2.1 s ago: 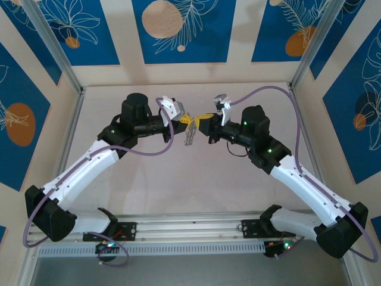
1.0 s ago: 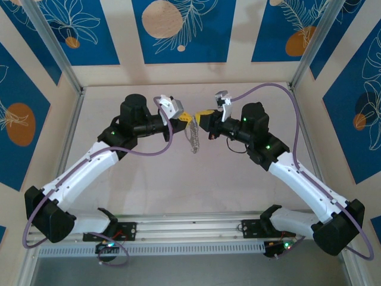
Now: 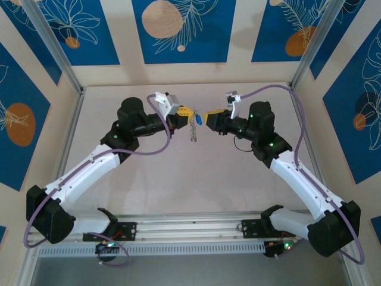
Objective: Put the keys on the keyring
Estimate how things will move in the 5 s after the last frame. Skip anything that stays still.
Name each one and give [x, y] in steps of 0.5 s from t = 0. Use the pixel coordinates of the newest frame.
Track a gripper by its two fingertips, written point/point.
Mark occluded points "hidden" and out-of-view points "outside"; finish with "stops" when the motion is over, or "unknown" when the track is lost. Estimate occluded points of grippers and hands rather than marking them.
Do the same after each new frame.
metal key holder with rings: [193, 126] [191, 123] [190, 119] [189, 116] [184, 117] [190, 117] [185, 120] [185, 116] [190, 114] stops
blue-headed key: [198, 119] [194, 109] [192, 107] [192, 110] [190, 111] [189, 110] [188, 110] [190, 108] stops
robot's left gripper: [193, 113]/[193, 113] [188, 101]/[188, 101] [185, 99]/[185, 99] [185, 100]/[185, 100] [185, 99]/[185, 99] [184, 98]/[184, 98] [185, 97]/[185, 97] [185, 95]/[185, 95] stops
robot's right gripper: [203, 115]/[207, 114] [209, 109]/[214, 107] [199, 106]/[203, 103] [192, 104]/[194, 101] [191, 104]/[191, 104] [190, 114]/[193, 110] [198, 98]/[201, 94] [190, 96]/[192, 93] [188, 96]/[189, 94] stops

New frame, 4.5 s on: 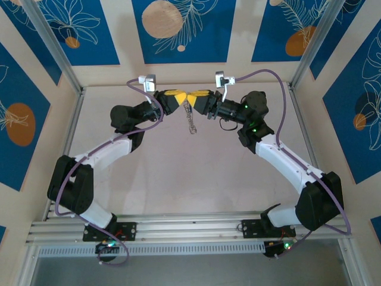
metal key holder with rings: [190, 116] [192, 116] [194, 116] [193, 117] [190, 119] [190, 125] [189, 125] [189, 125] [188, 123] [191, 123] [192, 120]
blue-headed key: [189, 107] [192, 107] [194, 106] [195, 109] [195, 115] [194, 117] [192, 117] [192, 118] [192, 118] [194, 117] [194, 114]
robot's left gripper: [185, 93]/[185, 94] [184, 93]/[184, 93] [183, 91]/[183, 94] [180, 94]/[181, 99] [182, 92]/[184, 100] [184, 98]/[185, 103] [186, 100]/[186, 104] [188, 104]/[188, 107] [189, 107]/[189, 107] [192, 105]/[192, 105] [190, 99]/[190, 99]
robot's right gripper: [188, 97]/[189, 95] [188, 96]/[189, 95] [192, 95]/[193, 95] [199, 96]/[199, 96] [195, 104]/[195, 104] [192, 107]/[192, 107] [190, 108]/[190, 108] [190, 108]/[190, 108] [190, 108]/[190, 108] [203, 105]/[204, 103] [202, 113]/[205, 111]

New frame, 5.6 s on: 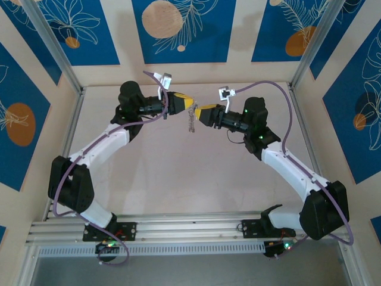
blue-headed key: [195, 110] [195, 110] [194, 109] [192, 108] [192, 106] stops
robot's left gripper: [193, 101]/[193, 101] [193, 100]/[193, 100] [191, 98]/[191, 98] [190, 97]/[190, 97] [190, 95]/[190, 95] [190, 96]/[190, 96] [190, 96]/[190, 96] [191, 97]/[191, 97] [190, 95]/[190, 95] stops
robot's right gripper: [196, 111]/[200, 108] [196, 110]/[198, 109] [195, 112]/[196, 112] [193, 119]/[194, 118] [203, 105]/[207, 103] [198, 96]/[200, 93] [196, 97]/[196, 97] [196, 101]/[197, 101] [191, 107]/[191, 107] [207, 103]/[209, 101] [203, 99]/[205, 96]

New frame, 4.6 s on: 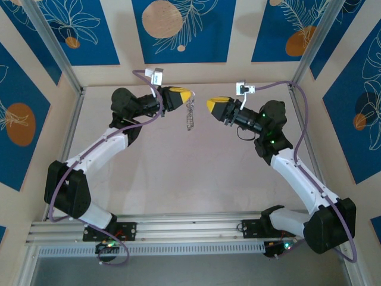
robot's right gripper: [207, 102]/[209, 100] [201, 99]/[203, 96] [198, 100]/[200, 97] [200, 99]/[202, 95] [196, 96]/[197, 95] [194, 98]/[195, 98] [197, 102]/[200, 99] [203, 96]/[206, 92] [190, 92]/[193, 90] [189, 92]/[190, 91] [188, 91]/[189, 90]

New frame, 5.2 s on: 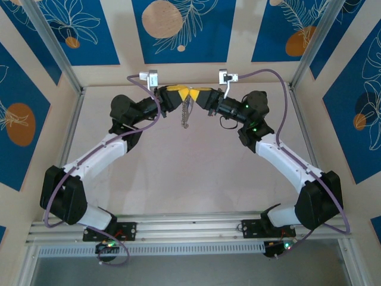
metal key holder with rings: [187, 110] [189, 114] [191, 119] [191, 124] [192, 121] [190, 119] [191, 120] [194, 119] [193, 114] [193, 109] [192, 108]
blue-headed key: [188, 102] [191, 107] [193, 113] [194, 115] [194, 114] [193, 112] [194, 112] [195, 109] [195, 103] [195, 98] [195, 96]
robot's left gripper: [188, 89]/[188, 90] [183, 83]/[186, 92] [187, 87]/[189, 96] [188, 94]/[189, 100] [189, 96]/[190, 101] [192, 98]/[192, 99] [193, 99]/[193, 99] [192, 95]/[192, 95] [189, 86]/[189, 86] stops
robot's right gripper: [191, 90]/[191, 90] [205, 89]/[206, 89] [196, 103]/[196, 102] [194, 104]/[194, 104] [193, 104]/[193, 104] [193, 102]/[193, 102] [193, 101]/[193, 101] [207, 103]/[208, 100] [204, 104]/[208, 101] [197, 99]/[202, 95] [195, 97]/[198, 94]

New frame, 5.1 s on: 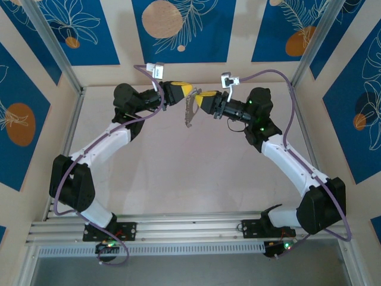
robot's right gripper: [196, 97]/[198, 95] [201, 99]/[203, 97] [199, 97]/[203, 92] [193, 97]/[194, 95] [197, 100]/[197, 99] [192, 105]/[192, 105] [201, 105]/[202, 103] [202, 89]/[204, 87] [195, 86]/[197, 84] [197, 86]/[200, 83] [195, 89]/[196, 86]

